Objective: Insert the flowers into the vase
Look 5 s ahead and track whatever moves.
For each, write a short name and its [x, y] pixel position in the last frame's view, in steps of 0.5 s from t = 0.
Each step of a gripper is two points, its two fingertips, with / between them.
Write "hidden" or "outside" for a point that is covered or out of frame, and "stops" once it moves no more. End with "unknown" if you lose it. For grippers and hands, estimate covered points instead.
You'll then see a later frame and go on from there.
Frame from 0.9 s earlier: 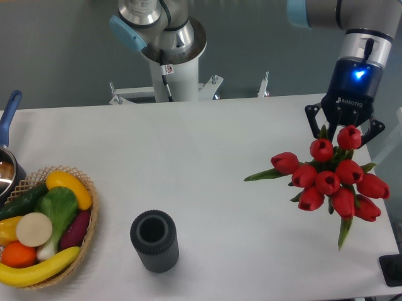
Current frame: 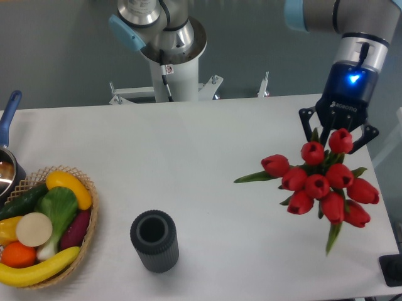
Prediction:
red tulip bouquet: [322, 181] [274, 191] [190, 187] [129, 189] [102, 196] [107, 206] [122, 224] [130, 235] [132, 235] [134, 235] [141, 235]
gripper: [329, 171]/[317, 168] [293, 185]/[282, 180] [223, 200]/[213, 193] [163, 201]/[156, 192] [130, 214]/[124, 204] [133, 217]/[127, 208] [144, 231]/[138, 221] [147, 237]/[141, 227] [149, 234]/[144, 225] [151, 237]/[144, 227] [166, 246]/[145, 213]

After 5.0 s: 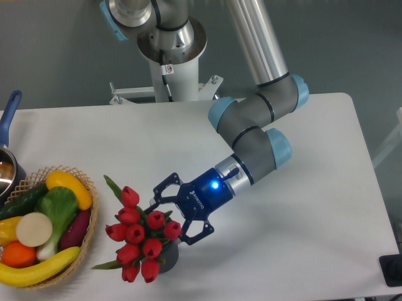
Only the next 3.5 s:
red tulip bouquet: [141, 235] [141, 235] [141, 230] [137, 220] [134, 209] [131, 201] stops
dark gray ribbed vase: [155, 241] [155, 241] [158, 240] [156, 232] [154, 224] [153, 218] stops
gripper: [166, 246]/[145, 213] [195, 237]/[168, 204] [238, 221]/[205, 194] [338, 167]/[294, 155] [374, 112]/[329, 106] [383, 81]/[345, 70] [388, 72]/[352, 59] [385, 73]/[350, 60]

